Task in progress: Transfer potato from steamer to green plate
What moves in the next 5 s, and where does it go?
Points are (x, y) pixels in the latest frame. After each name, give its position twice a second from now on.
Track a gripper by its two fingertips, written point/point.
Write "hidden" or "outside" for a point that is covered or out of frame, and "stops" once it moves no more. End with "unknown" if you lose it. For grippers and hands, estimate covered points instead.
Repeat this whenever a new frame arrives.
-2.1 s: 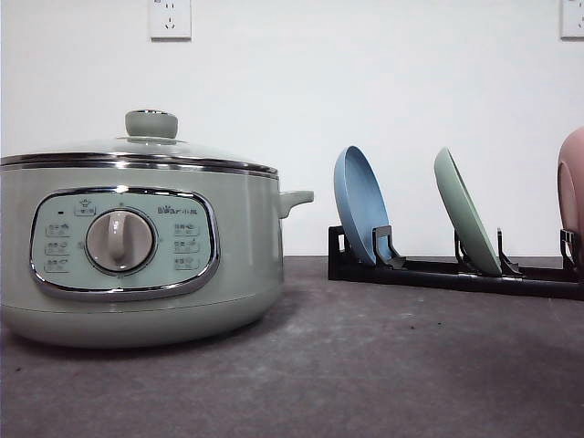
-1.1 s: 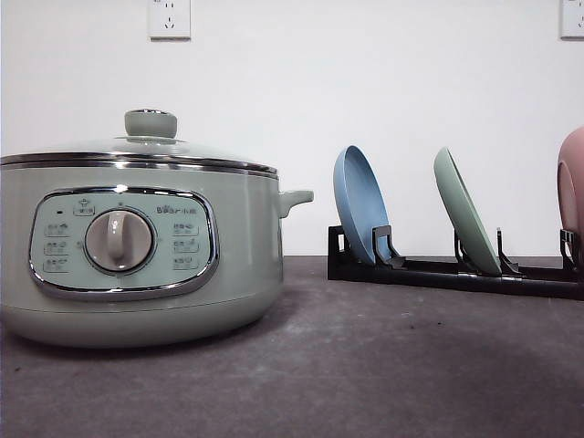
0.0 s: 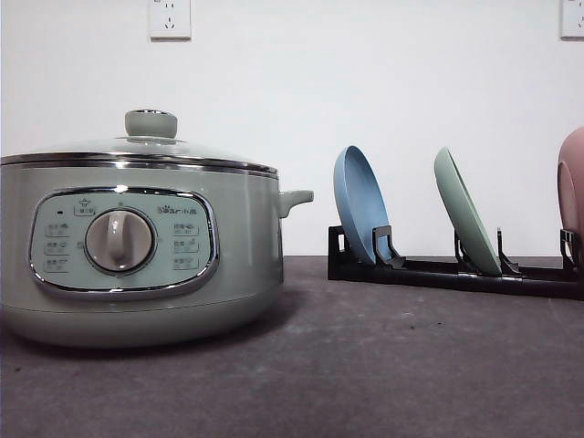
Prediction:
green plate: (467, 212) (467, 212) (467, 212) (467, 212) (467, 212) (467, 212) (467, 212) (466, 212) (462, 180) (470, 122) (491, 66)
robot's right gripper: outside outside outside outside (444, 14)/(478, 37) (422, 111)/(454, 125) (422, 161)/(442, 169) (429, 165)/(431, 166) (422, 154)/(422, 154) (419, 58)/(420, 58) outside

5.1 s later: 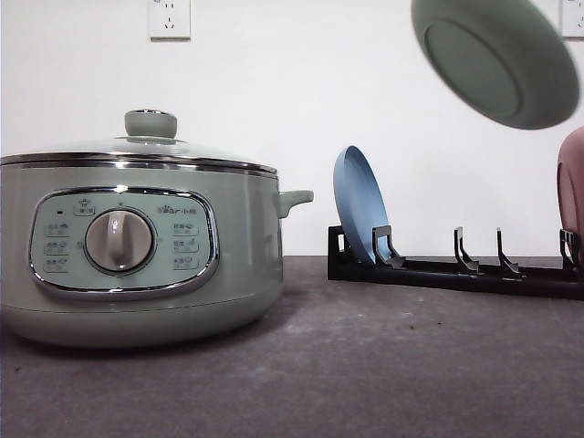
green plate: (495, 55) (473, 121) (460, 244) (447, 319) (443, 345) (443, 351) stops
robot's left gripper: outside outside outside outside outside outside outside outside (86, 12)/outside (152, 119)/(202, 98) (169, 165)/(217, 153)
robot's right gripper: outside (410, 76)/(411, 77) (416, 249)/(416, 248) (387, 362)/(387, 361) (372, 402)/(390, 370) (316, 137)/(343, 140) outside outside outside stops

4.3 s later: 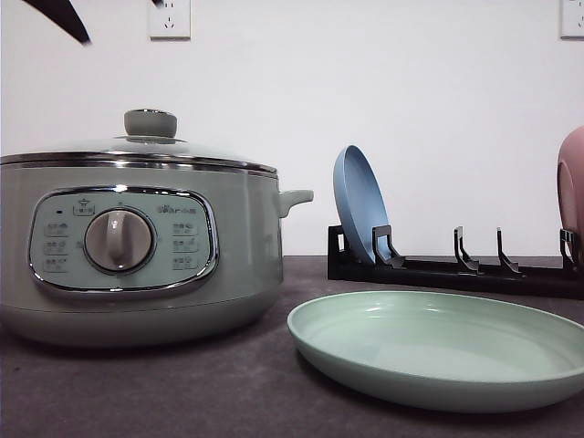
glass steamer lid with knob: (140, 146) (140, 146) (140, 146) (140, 146) (140, 146) (106, 121) (51, 81) (23, 72) (16, 76) stops
robot's left gripper: (137, 76)/(186, 49) (161, 152)/(210, 139) (173, 166)/(211, 158) (175, 166)/(201, 161) (187, 162)/(187, 162) (173, 126)/(174, 126) (55, 64)/(56, 64) outside outside stops
robot's right gripper: outside outside outside outside outside outside outside outside outside (142, 71)/(181, 98) (112, 187)/(156, 198)

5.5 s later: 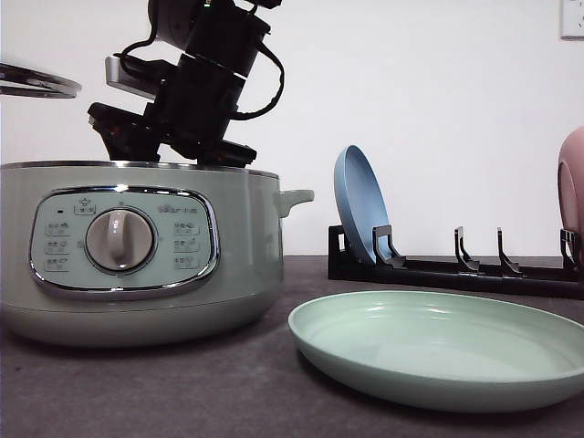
glass steamer lid with knob: (16, 76) (16, 76) (20, 75) (35, 69) (49, 62) (63, 57) (75, 53) (87, 49) (101, 63) (118, 97) (135, 130)
brown potato: hidden hidden hidden hidden hidden (394, 74) (409, 170) (424, 267) (432, 318) stops
robot's left gripper: outside outside outside outside (29, 58)/(30, 58) (91, 52)/(92, 51) (112, 47)/(113, 47) (115, 47)/(115, 47) (135, 47)/(135, 47) (182, 124)/(182, 124) (189, 147)/(189, 147)
robot's right gripper: (114, 221)/(159, 226) (114, 237)/(159, 241) (130, 243)/(146, 244) (169, 90)/(184, 96) outside (381, 100)/(394, 107) (399, 245)/(416, 251) (390, 309)/(432, 320) (378, 237)/(439, 259) (403, 81)/(459, 109) (417, 80)/(474, 105)

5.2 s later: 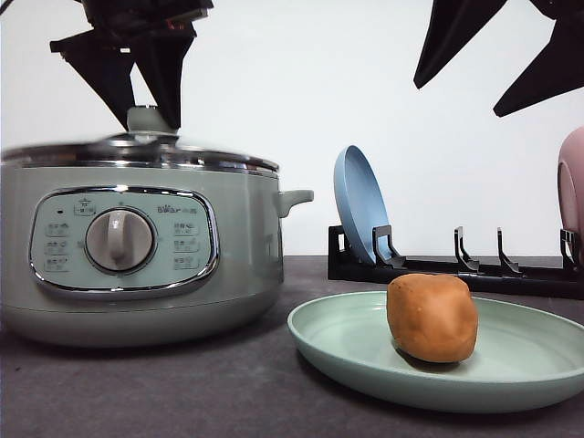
robot's left gripper: (190, 157)/(190, 157) (181, 162)/(197, 159) (171, 145)/(209, 137) (149, 24)/outside outside outside outside outside outside outside outside
robot's right gripper: (417, 80)/(474, 105) (418, 80)/(475, 106) (418, 83)/(476, 108) (401, 80)/(454, 118) (399, 77)/(450, 128) (426, 105)/(426, 105) (422, 100)/(422, 100) stops

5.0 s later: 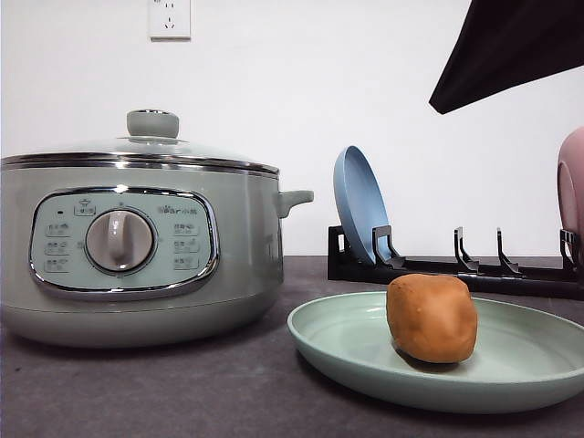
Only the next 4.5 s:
robot's right gripper: (422, 99)/(422, 99) (422, 99)/(422, 99) (422, 99)/(422, 99) (430, 96)/(430, 96) outside outside outside outside stops

